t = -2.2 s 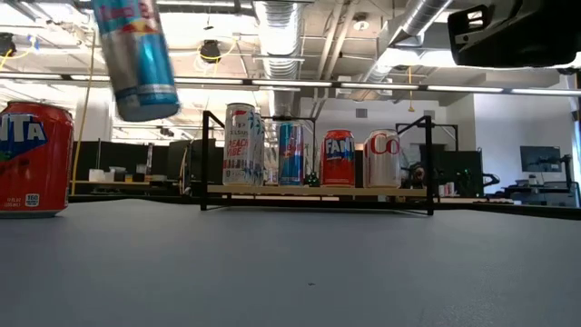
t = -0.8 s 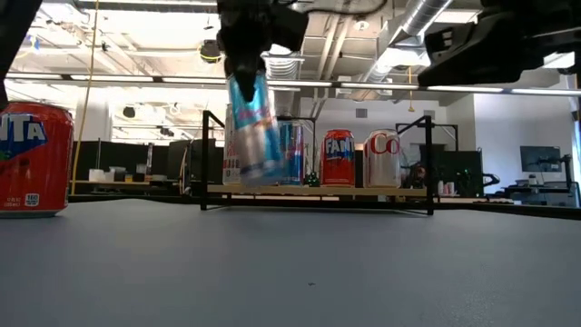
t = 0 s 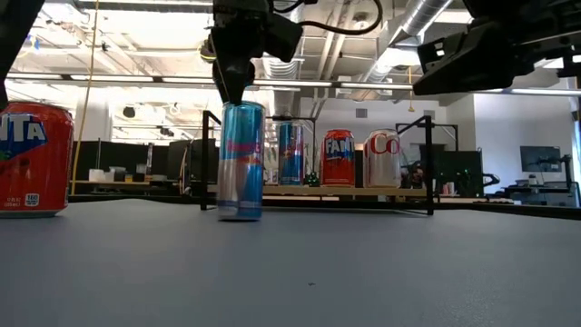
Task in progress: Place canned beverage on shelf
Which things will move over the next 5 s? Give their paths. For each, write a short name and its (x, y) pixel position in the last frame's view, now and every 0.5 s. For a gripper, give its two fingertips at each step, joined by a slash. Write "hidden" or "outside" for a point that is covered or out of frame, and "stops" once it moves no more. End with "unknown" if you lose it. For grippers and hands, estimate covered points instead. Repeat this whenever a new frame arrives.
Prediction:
blue and silver Red Bull can: (241, 161) (237, 161) (232, 161) stops
robot's left gripper: (233, 118)/(236, 104) (219, 113)/(220, 99) (213, 41)/(207, 26) (166, 15)/outside (150, 7)/outside (138, 29)/(124, 7) (158, 52)/(152, 33) (154, 84)/(152, 72) (155, 96)/(156, 86) (150, 115)/(152, 108) (150, 119)/(151, 111)
robot's right gripper: (417, 91)/(417, 91) (420, 88)/(420, 88) (413, 74)/(413, 74) (365, 74)/(365, 74) (320, 107)/(317, 108) (309, 114)/(303, 118) (309, 119)/(301, 124) (300, 91)/(293, 98) (285, 73)/(282, 81) (256, 100)/(257, 102) (257, 109)/(260, 116)

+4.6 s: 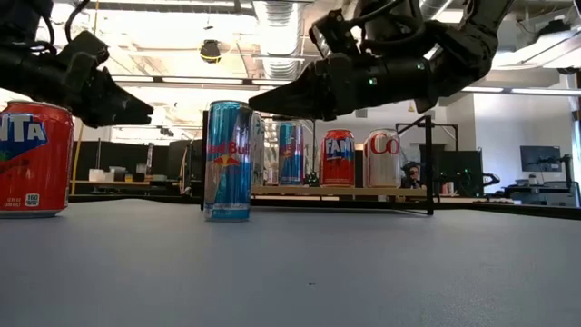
blue and silver Red Bull can: (229, 161) (229, 161) (229, 161) (237, 160) (261, 139) (288, 121) (288, 141) (290, 144) (290, 146) stops
robot's right gripper: (256, 102)/(257, 105) (254, 108)/(258, 116) (218, 128)/(229, 132) (220, 123)/(229, 129) (255, 89)/(258, 95) (281, 97)/(285, 102) (278, 118)/(283, 121) (282, 122)/(290, 125) (282, 122)/(291, 125) (281, 123)/(290, 126) (282, 129)/(291, 132)

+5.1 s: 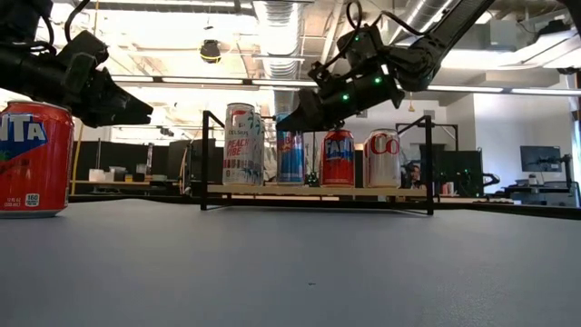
red Fanta can: (338, 158) (338, 158) (345, 157) (347, 158) stops

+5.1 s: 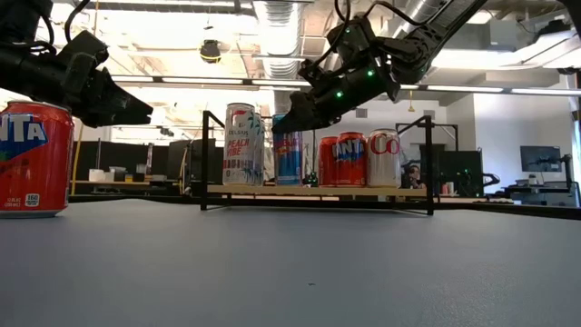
red Fanta can: (351, 159) (351, 159) (351, 159) (351, 159) (351, 159) (351, 159) (351, 159) (351, 159) (346, 159) (339, 158) (334, 157)
robot's right gripper: (276, 130)/(288, 129) (280, 126)/(291, 126) (280, 120)/(290, 121) (282, 109)/(294, 111) (335, 80)/(345, 90) (349, 106)/(360, 112) (344, 128)/(355, 131) (348, 135)/(360, 137) (346, 133)/(356, 136) (341, 131)/(349, 134) (341, 137)/(346, 138)

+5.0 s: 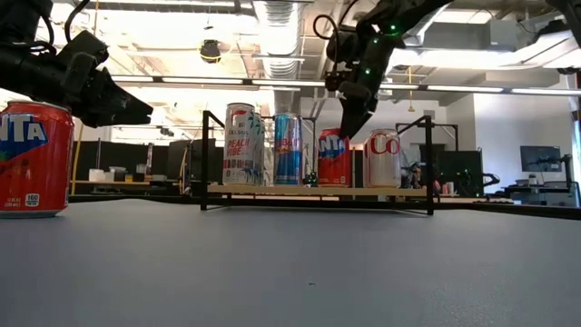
robot's right gripper: (341, 137)/(346, 138) (347, 139)/(352, 137) (349, 129)/(353, 128) (326, 112)/(331, 112) (328, 116)/(340, 117) (324, 121)/(336, 123) (324, 66)/(328, 77) outside outside/(271, 14) (309, 46)/(278, 62) (141, 81)/(163, 97)

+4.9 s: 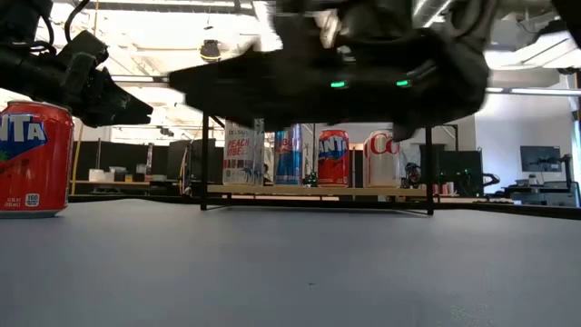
red Fanta can: (33, 159) (33, 159) (33, 159) (33, 159) (33, 159) (28, 159) (32, 158) (90, 158) (148, 158) (221, 145) (305, 125)
robot's right gripper: (178, 79)/(191, 97) (60, 95)/(99, 108) (82, 102)/(116, 116) (66, 92)/(112, 114) (44, 116)/(96, 132) (4, 108)/(66, 125) (26, 115)/(74, 130) (42, 129)/(77, 138) (123, 129)/(141, 133) (235, 105)/(235, 114) (334, 65)/(321, 83)

